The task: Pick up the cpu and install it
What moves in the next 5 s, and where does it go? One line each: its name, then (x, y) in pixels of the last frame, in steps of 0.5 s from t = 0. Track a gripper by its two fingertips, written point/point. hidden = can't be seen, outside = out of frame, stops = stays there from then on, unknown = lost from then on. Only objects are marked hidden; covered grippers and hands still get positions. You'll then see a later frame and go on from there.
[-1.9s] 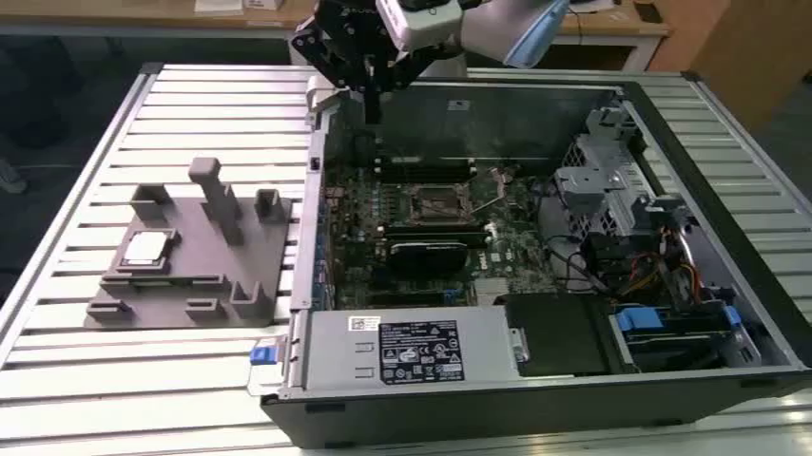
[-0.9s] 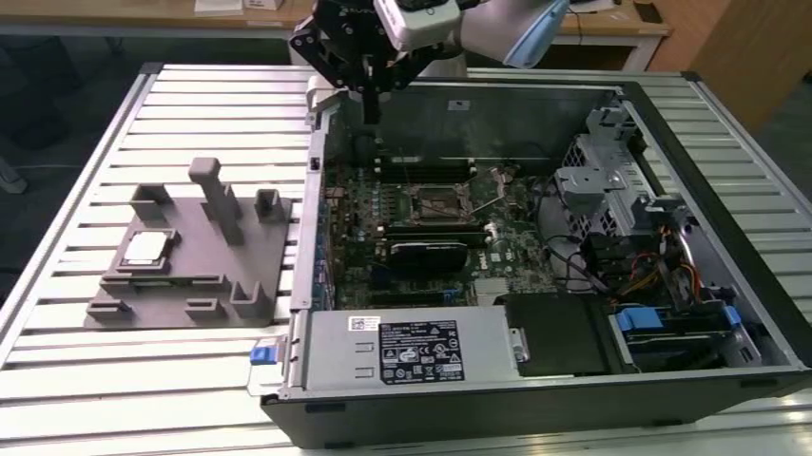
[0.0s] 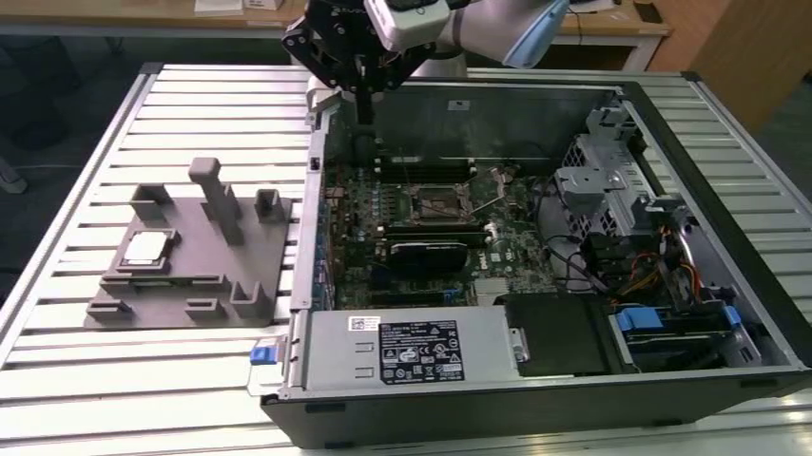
gripper: (369, 132)/(368, 132) (364, 132)/(364, 132) (360, 132)/(359, 132) (356, 132)/(355, 132) (350, 132)/(350, 132) (345, 132)/(345, 132) (342, 132)/(341, 132) (339, 132)/(338, 132) (336, 132)/(336, 132) (333, 132)/(332, 132) (328, 132)/(328, 132)

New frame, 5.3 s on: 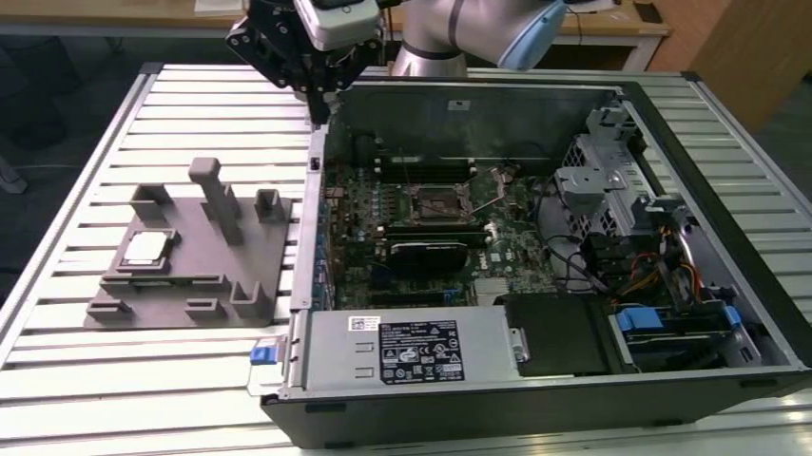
gripper: (326, 132)/(325, 132) (320, 132)/(320, 132) (315, 132)/(314, 132) (309, 132)/(308, 132) (303, 132)/(303, 132) (297, 132)/(297, 132) (291, 132)/(290, 132) (285, 132)/(284, 132) (278, 132)/(277, 132) (269, 132)/(269, 132) (259, 133)/(259, 132)

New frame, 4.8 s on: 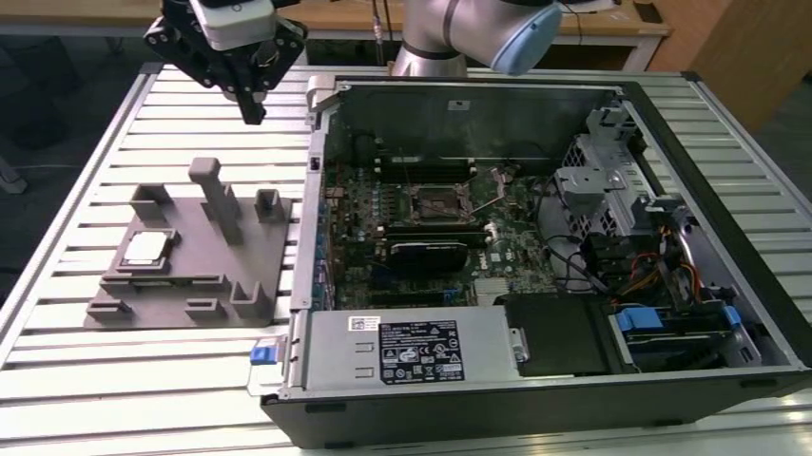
gripper: (263, 132)/(263, 132) (254, 132)/(253, 132) (245, 133)/(245, 133) (237, 133)/(236, 133) (229, 133)/(228, 133) (220, 133)/(219, 133) (211, 133)/(210, 133) (202, 133)/(201, 133) (193, 133)/(192, 133) (184, 133)/(184, 133) (176, 133)/(176, 133)

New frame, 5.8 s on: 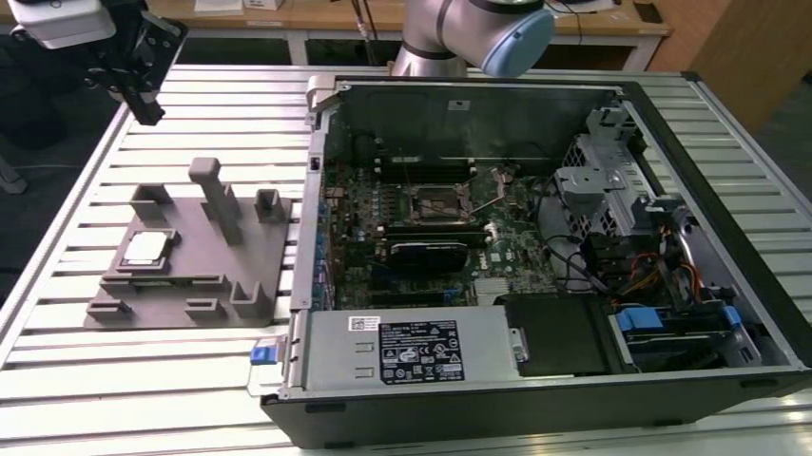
gripper: (163, 133)/(162, 133) (155, 133)/(154, 133) (146, 133)/(146, 133) (138, 133)/(137, 133) (129, 133)/(128, 133) (121, 133)/(120, 133) (112, 133)/(111, 133) (104, 133)/(103, 133) (96, 133)/(95, 133) (86, 133)/(85, 133) (75, 133)/(75, 133)

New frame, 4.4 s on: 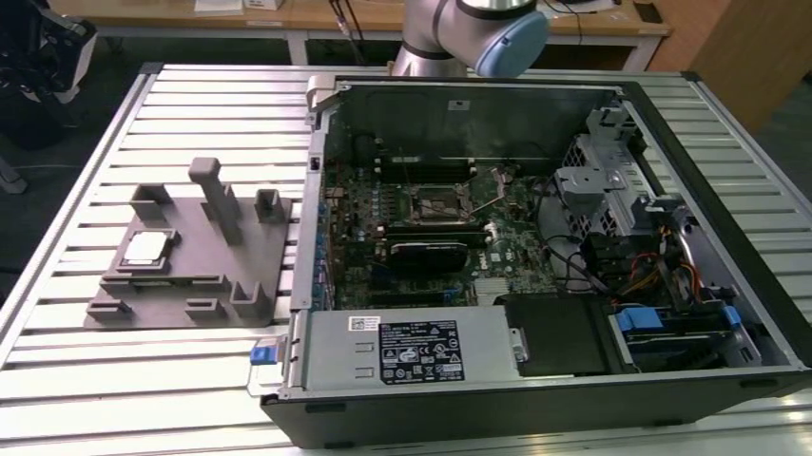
gripper: (88, 133)/(87, 133) (77, 133)/(77, 133) (67, 133)/(66, 133) (55, 133)/(54, 133) (43, 133)/(43, 133) (34, 134)/(34, 134) (37, 138)/(37, 138) (44, 145)/(44, 145) (57, 152)/(57, 152) (71, 158)/(70, 158) (83, 165)/(83, 165)

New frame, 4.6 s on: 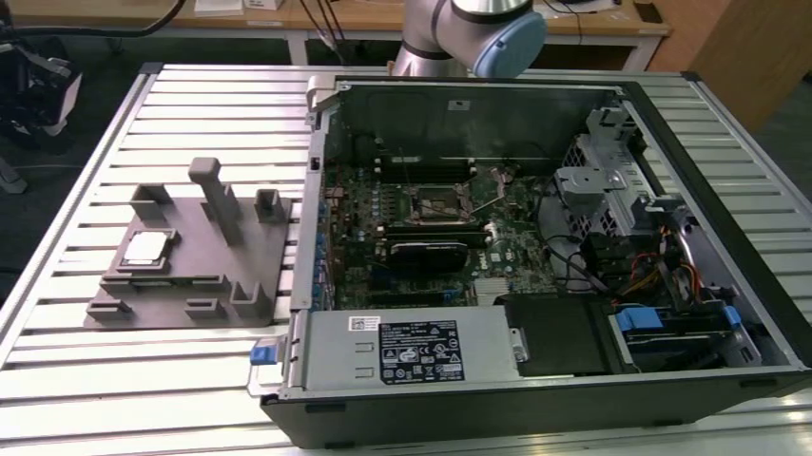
gripper: (73, 160)/(73, 160) (86, 166)/(85, 166) (96, 172)/(95, 172) (104, 178)/(104, 178) (110, 183)/(110, 183) (114, 189)/(114, 189) (115, 190)/(115, 190) (115, 190)/(115, 190) (116, 191)/(116, 191) (119, 194)/(118, 194) (122, 200)/(121, 200)

